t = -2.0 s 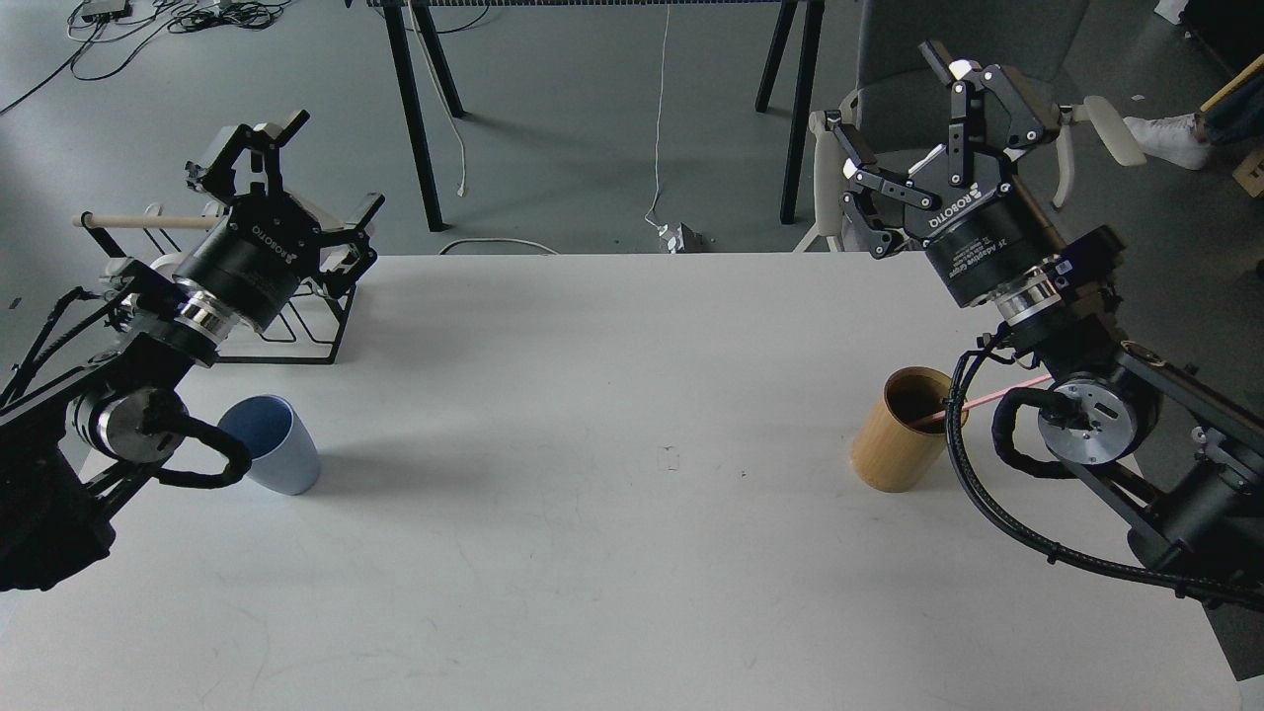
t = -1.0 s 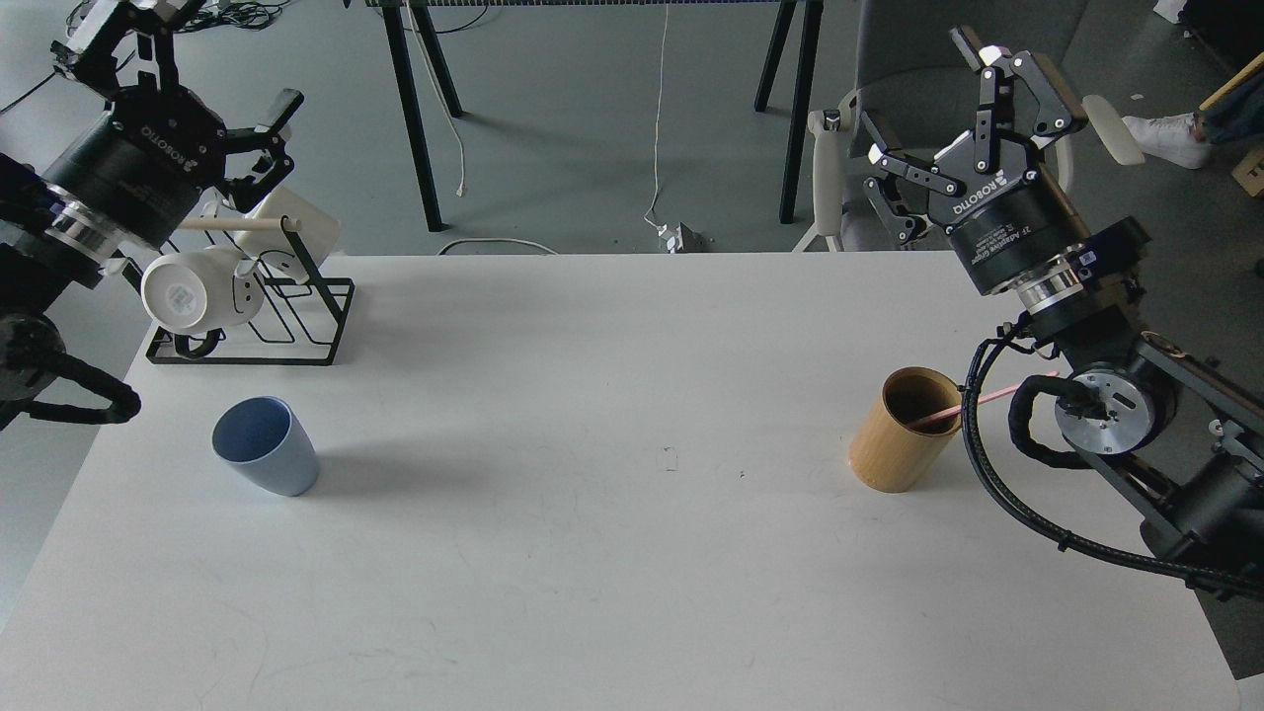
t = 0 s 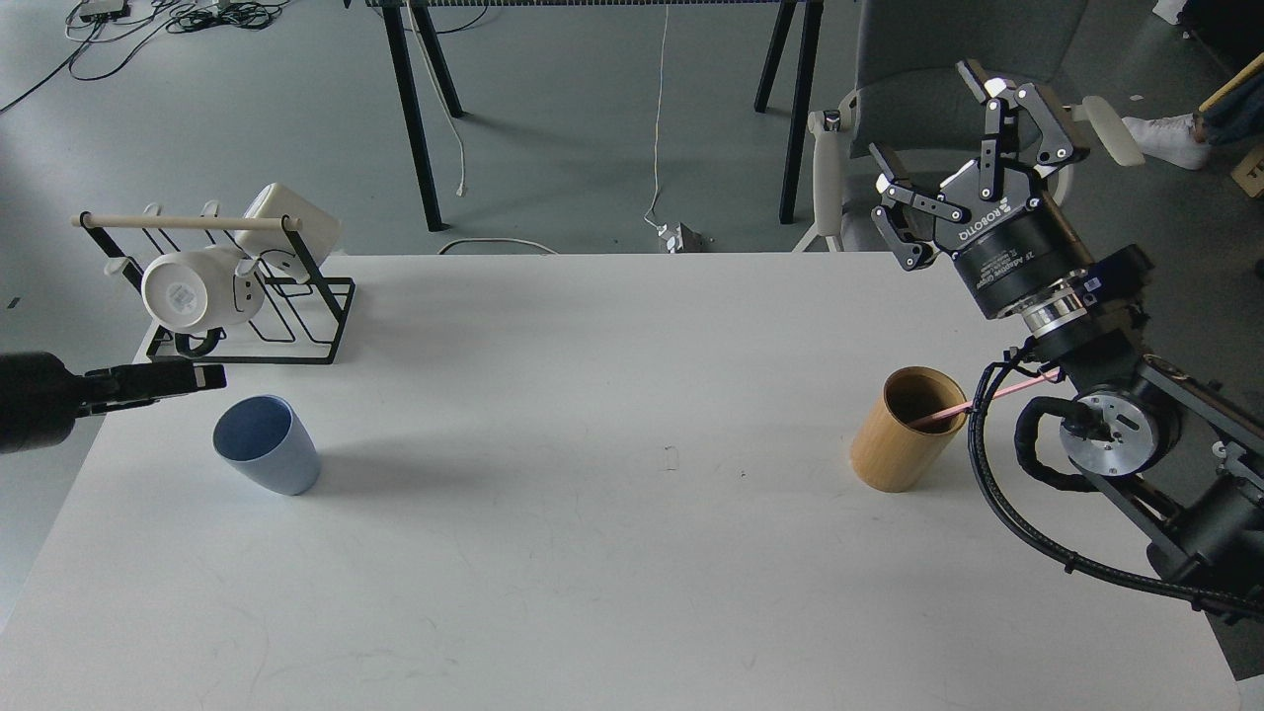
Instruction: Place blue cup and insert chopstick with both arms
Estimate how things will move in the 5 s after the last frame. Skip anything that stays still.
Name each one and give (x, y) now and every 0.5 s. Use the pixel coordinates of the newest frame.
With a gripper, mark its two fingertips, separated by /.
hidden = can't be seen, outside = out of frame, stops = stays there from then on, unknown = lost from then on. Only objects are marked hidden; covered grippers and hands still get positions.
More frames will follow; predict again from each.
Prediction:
blue cup: (267, 444) (267, 444) (267, 444) (267, 444) (382, 335) (530, 353) (633, 378) (642, 397) (639, 407) stops
robot's left gripper: (219, 381)/(156, 396) (243, 408)/(179, 419) (254, 420)/(212, 426) (227, 429)/(227, 429) (325, 332)/(325, 332) (542, 318)/(542, 318) (610, 347)/(610, 347) (622, 368)/(620, 367) (622, 379)/(617, 375) (622, 382)/(608, 372) (609, 285)/(558, 289)
robot's right gripper: (959, 67)/(878, 142) (962, 82)/(882, 154) (963, 93)/(885, 164) (963, 108)/(886, 178) (1020, 68)/(933, 138) (1115, 19)/(1013, 87) (1119, 27)/(1019, 94) (1120, 37)/(1021, 103) (1116, 41)/(1018, 107) (1113, 47)/(1016, 112) outside/(1016, 59)

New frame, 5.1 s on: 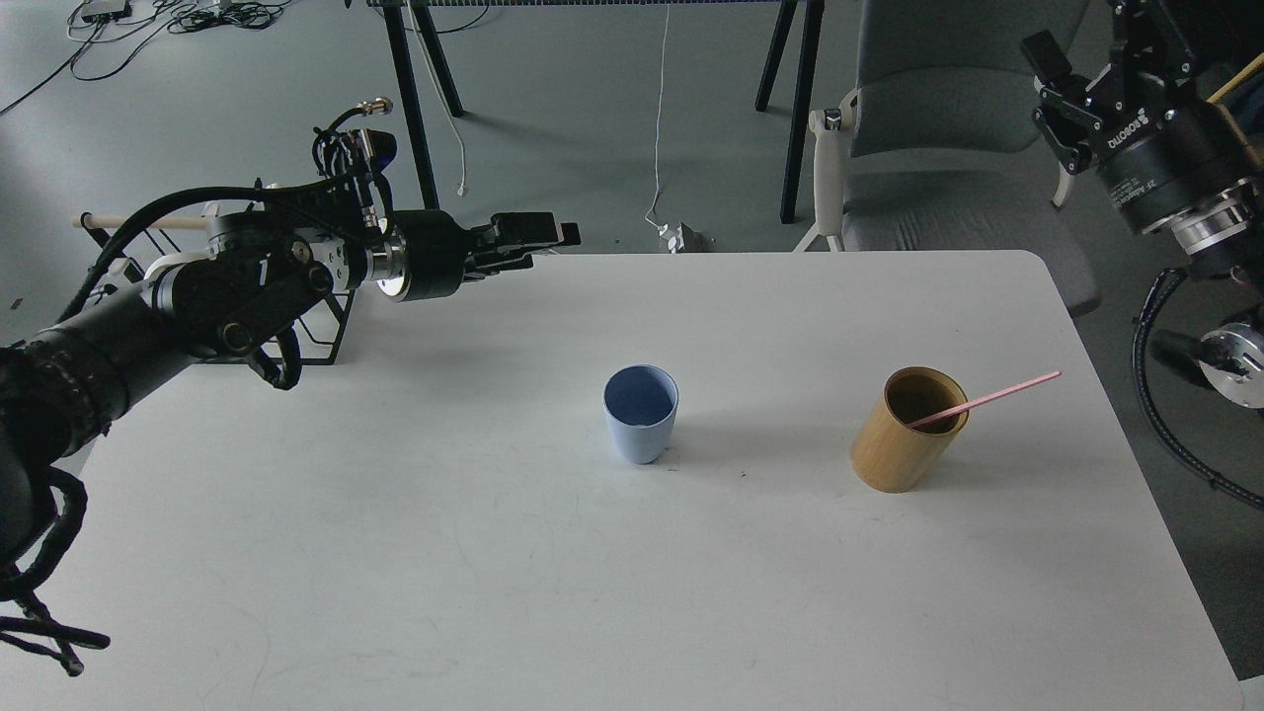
pink chopstick: (966, 405) (966, 405) (966, 405) (966, 405) (966, 405) (966, 405) (966, 405) (966, 406) (1017, 341) (991, 235) (789, 228)
robot's left gripper: (577, 246)/(531, 266) (430, 104)/(464, 175) (398, 108)/(444, 180) (396, 136)/(440, 207) (395, 147)/(438, 217) (395, 149)/(438, 218) (394, 154)/(437, 223) (392, 162)/(435, 231) (401, 166)/(445, 234) (404, 171)/(448, 239) (399, 179)/(442, 246)
robot's right gripper: outside/(1029, 33) (1187, 27)/(1225, 44) (1038, 270)/(1075, 283) (1031, 332)/(1073, 343) (993, 375)/(1023, 382) (986, 365)/(1009, 369) (980, 368)/(992, 370) (979, 369)/(981, 369) (1039, 304)/(1039, 304) (1110, 102)/(1110, 102) (773, 187)/(773, 187)

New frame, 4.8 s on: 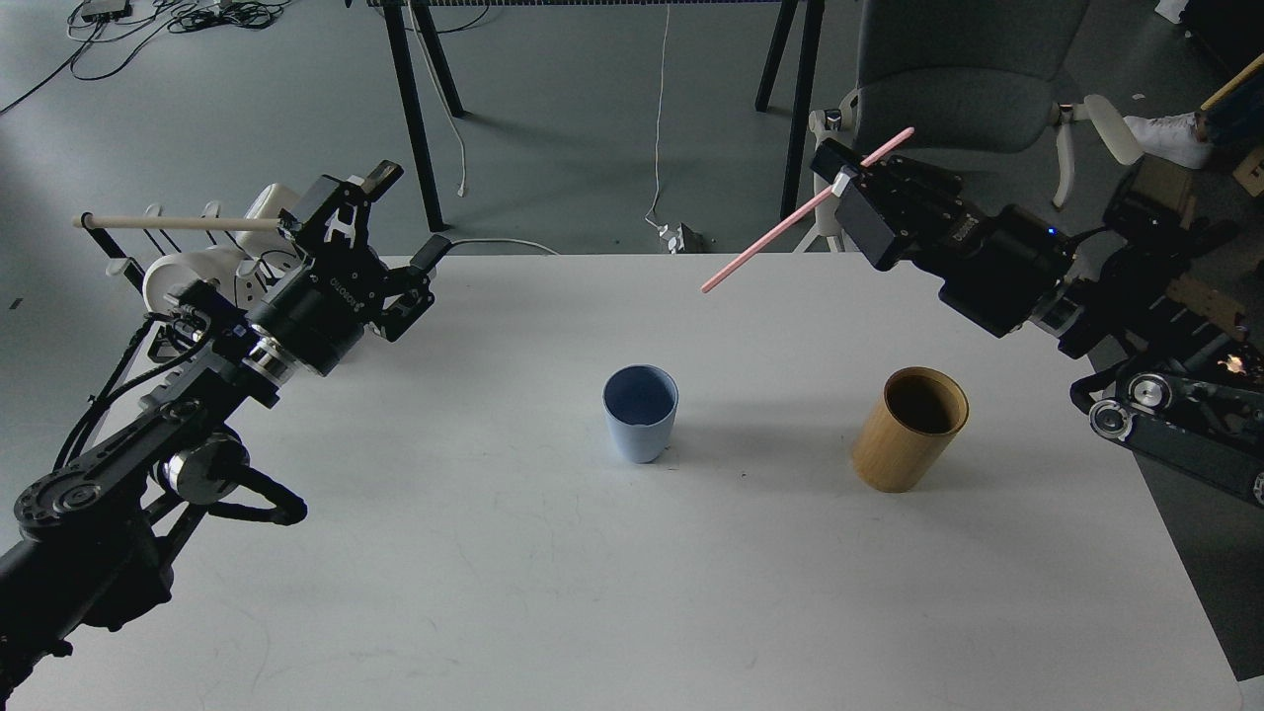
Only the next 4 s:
pink chopstick: (808, 209) (746, 270) (697, 320) (685, 368) (680, 392) stops
robot's left gripper: (405, 177)/(447, 244) (398, 182)/(440, 249) (398, 184)/(439, 251) (397, 183)/(439, 249) (396, 183)/(438, 249) (384, 165)/(429, 233) (334, 121)/(394, 192) (276, 65)/(352, 138) unknown
robot's right gripper: (844, 135)/(844, 135) (711, 246)/(711, 246) (686, 276)/(686, 276) (672, 319)/(682, 308) (667, 293)/(706, 257) outside/(867, 30) (860, 58)/(796, 152) (931, 73)/(832, 164) unknown

